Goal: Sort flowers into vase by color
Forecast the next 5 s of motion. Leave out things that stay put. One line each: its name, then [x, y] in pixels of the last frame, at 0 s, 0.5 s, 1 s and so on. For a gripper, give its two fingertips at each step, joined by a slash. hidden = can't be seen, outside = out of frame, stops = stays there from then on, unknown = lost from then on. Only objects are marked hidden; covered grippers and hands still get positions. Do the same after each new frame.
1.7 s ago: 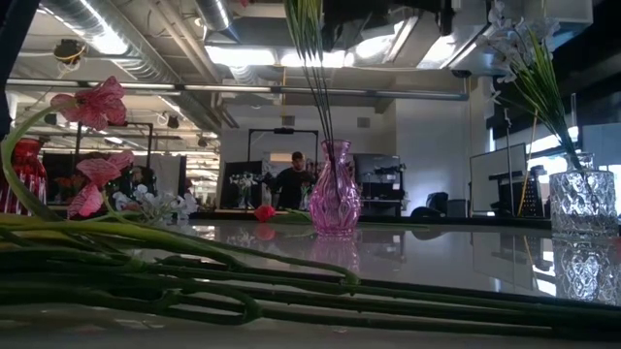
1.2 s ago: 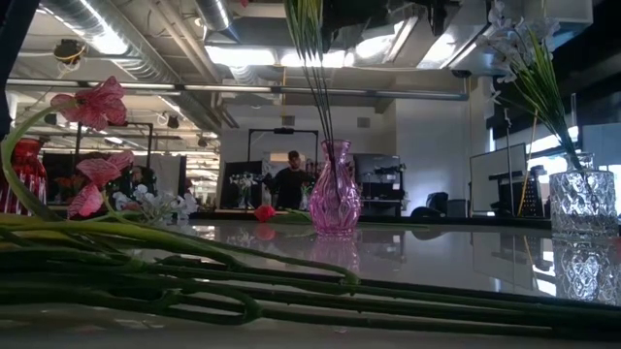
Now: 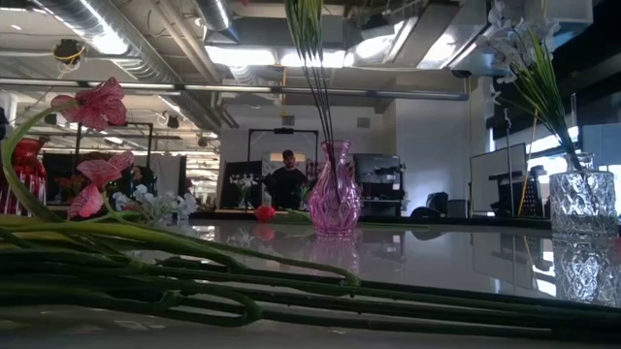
white flower bunch with grass leaves: [535, 85] [535, 85] [535, 85] [535, 85] [535, 85] [533, 92] [531, 99] stops
white flower bunch with grass leaves: hidden hidden [568, 5] [582, 12] [576, 24] [573, 31] [569, 37] [569, 36] [569, 34] [570, 33] [576, 28]
robot's right gripper: outside outside outside [583, 33]/[582, 33] [569, 50]/[569, 50] [558, 63]/[557, 63] [558, 69]/[558, 69] [574, 46]/[574, 46] [569, 44]/[569, 44] [557, 48]/[557, 48] [578, 18]/[577, 19]

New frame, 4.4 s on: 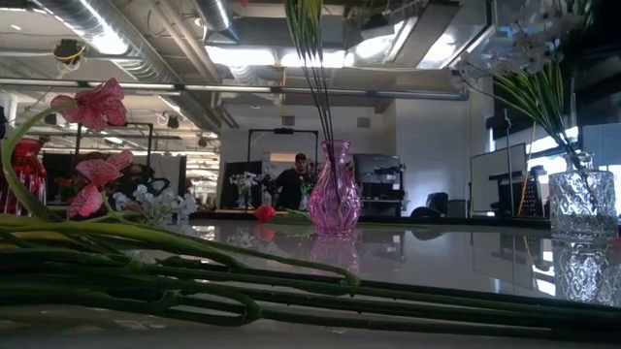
clear cut-glass vase: [582, 197] [582, 197] [582, 197] [582, 197] [582, 197] [582, 197] [573, 198] [573, 198] [579, 198] [591, 199] [598, 199]
white flower bunch with grass leaves: [530, 102] [530, 101] [530, 101] [530, 100] [530, 100] [529, 99] [522, 95] [523, 95] [528, 94] [537, 91] [545, 89]
white flower bunch with grass leaves: [569, 34] [575, 29] [581, 24] [587, 19] [583, 24] [572, 31] [573, 19] [566, 29] [567, 42] [573, 55] [583, 66]
robot's right gripper: [559, 52]/[559, 52] [586, 31]/[585, 32] [587, 29]/[587, 29] [596, 26]/[596, 26] [593, 21]/[592, 21] [563, 61]/[563, 62] [558, 40]/[558, 41] [546, 73]/[546, 73] [555, 63]/[554, 65] [565, 61]/[563, 64] [600, 60]/[581, 79]

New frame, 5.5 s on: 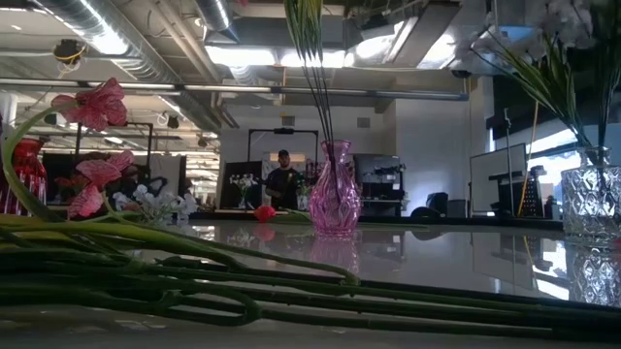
white flower bunch with grass leaves: [592, 74] [589, 87] [585, 93] stops
white flower bunch with grass leaves: [155, 207] [155, 207] [155, 207] [155, 207] [157, 208] [164, 209] [171, 211] [188, 175] [223, 64] hidden hidden
robot's left gripper: outside outside outside outside [181, 117]/[192, 117] [158, 190]/[170, 190] [162, 220]/[174, 220] [200, 192]/[200, 192] outside outside outside
robot's right gripper: outside/[609, 76] outside outside outside outside outside outside outside outside outside outside

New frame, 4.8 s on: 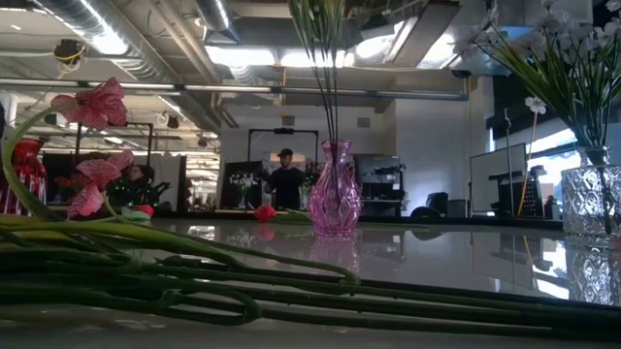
white flower bunch with grass leaves: hidden hidden hidden hidden hidden hidden hidden [567, 10] [546, 12] [562, 16] [569, 21]

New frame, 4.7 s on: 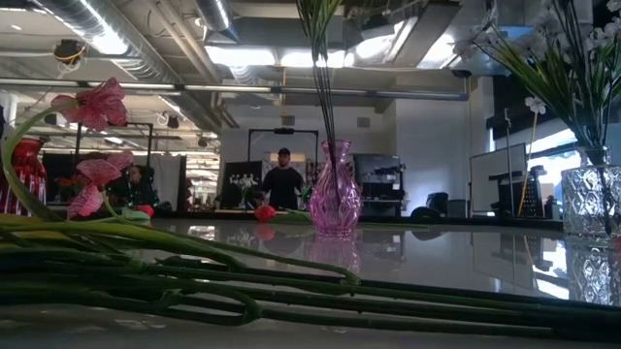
clear cut-glass vase: [598, 199] [598, 199] [598, 199] hidden hidden hidden hidden hidden hidden hidden [619, 199]
white flower bunch with grass leaves: [542, 91] [542, 91] [544, 96] [553, 98] [568, 98] [582, 97] [594, 97] stops
white flower bunch with grass leaves: [585, 93] [585, 93] [585, 95] [591, 94] [600, 90] [609, 86] [613, 83] stops
white flower bunch with grass leaves: [569, 19] [570, 22] [572, 39] [580, 47] [594, 46] [607, 44] [611, 48] [611, 50] stops
robot's right gripper: outside outside outside [544, 50]/[542, 51] [576, 36]/[549, 52] outside/[578, 9] outside outside outside outside/[524, 2] outside

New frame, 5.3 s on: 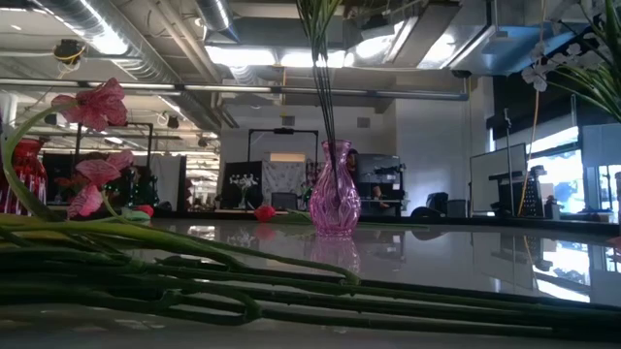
white flower bunch with grass leaves: [608, 53] [608, 53] [608, 56] hidden hidden hidden [611, 54] [607, 58] [602, 66] [598, 69] [595, 73]
robot's right gripper: outside outside outside outside outside outside outside/[618, 167] outside/[586, 166] outside/[589, 168] outside/[584, 172] outside/[579, 190]

